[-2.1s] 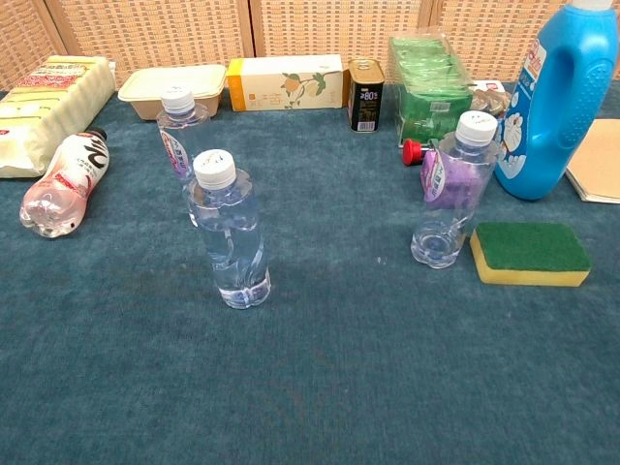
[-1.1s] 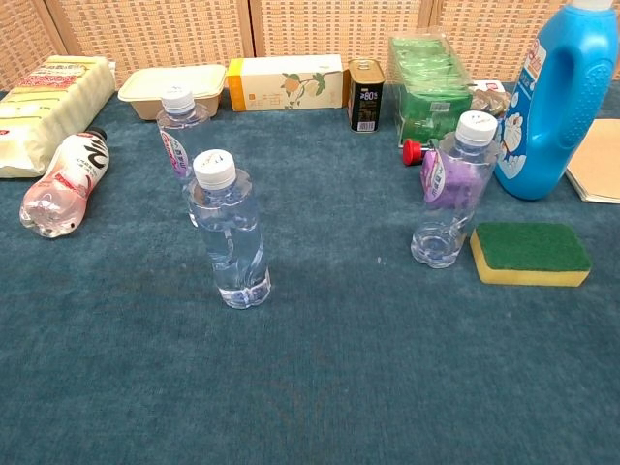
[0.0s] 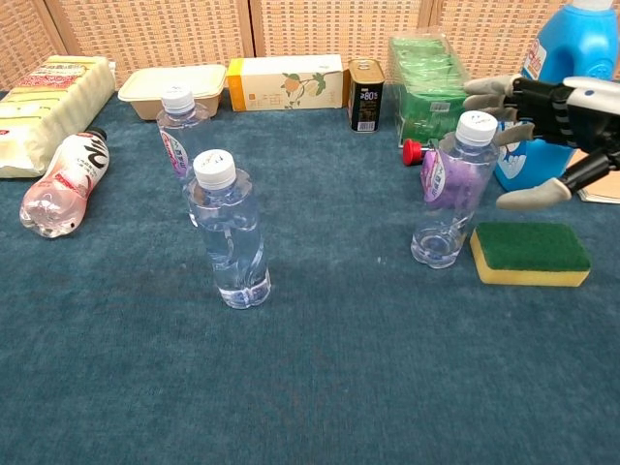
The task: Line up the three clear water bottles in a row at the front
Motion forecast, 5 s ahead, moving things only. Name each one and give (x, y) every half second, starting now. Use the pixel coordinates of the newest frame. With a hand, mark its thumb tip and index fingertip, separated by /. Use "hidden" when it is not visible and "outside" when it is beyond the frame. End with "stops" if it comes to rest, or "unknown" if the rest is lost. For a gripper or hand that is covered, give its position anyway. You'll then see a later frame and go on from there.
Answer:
clear water bottle: (455, 192) (458, 196) (462, 204) (461, 212) (458, 220) stops
left robot hand: outside outside outside outside outside outside outside (22, 266)/(59, 122) (98, 280)/(156, 140) (206, 279)/(244, 155) (240, 246)/(252, 183)
right robot hand: (498, 202)/(465, 87) (456, 204)/(434, 128) (450, 205)/(437, 162) (454, 215)/(428, 151) (500, 225)/(449, 116) (562, 229)/(495, 95) outside outside outside outside outside

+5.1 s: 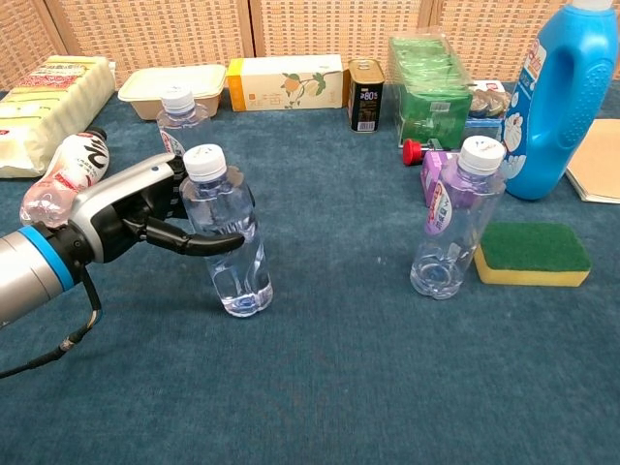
clear water bottle: (228, 235) (247, 207) (323, 204) (347, 211) (353, 219) (356, 226) stops
left robot hand: (243, 238)/(249, 190) (264, 216)/(273, 164) (344, 220)/(349, 158) (369, 227)/(372, 165) (370, 230)/(380, 147) (367, 226)/(387, 117) (342, 166)/(358, 48) outside (41, 94)/(40, 2) (96, 126)/(97, 38) (179, 168)/(183, 87)

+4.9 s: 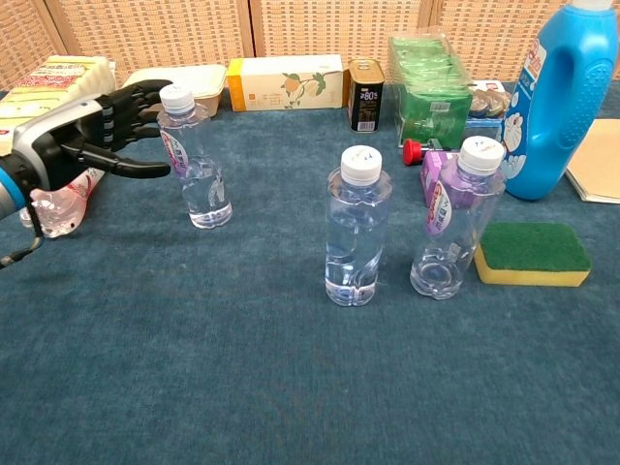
clear water bottle: (195, 161) (199, 162) (192, 164) (186, 192) (202, 234) (231, 232) (242, 232) (243, 232) (238, 234) (233, 234) (231, 233)
left robot hand: (170, 170)/(173, 85) (216, 160)/(219, 93) (223, 151)/(226, 124) (221, 183)/(225, 172) (241, 232)/(247, 219) (271, 233)/(275, 219) (282, 231)/(285, 217) (283, 235)/(305, 181) (280, 250)/(298, 154) (269, 255)/(286, 136) (225, 221)/(243, 88)

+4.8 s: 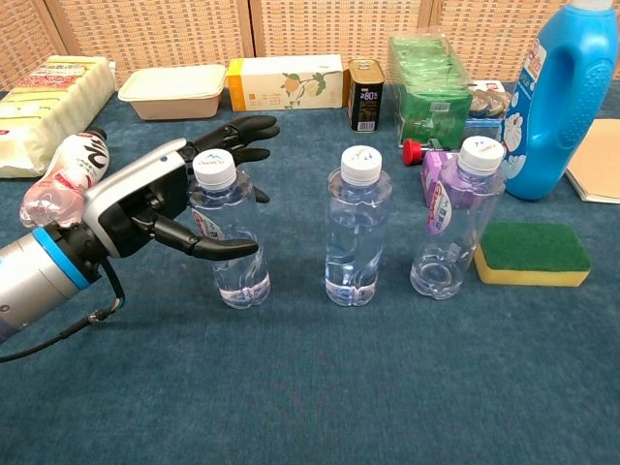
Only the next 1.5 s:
left robot hand: (257, 247)/(275, 120) (177, 181)/(195, 39) (58, 29)/(68, 0) outside

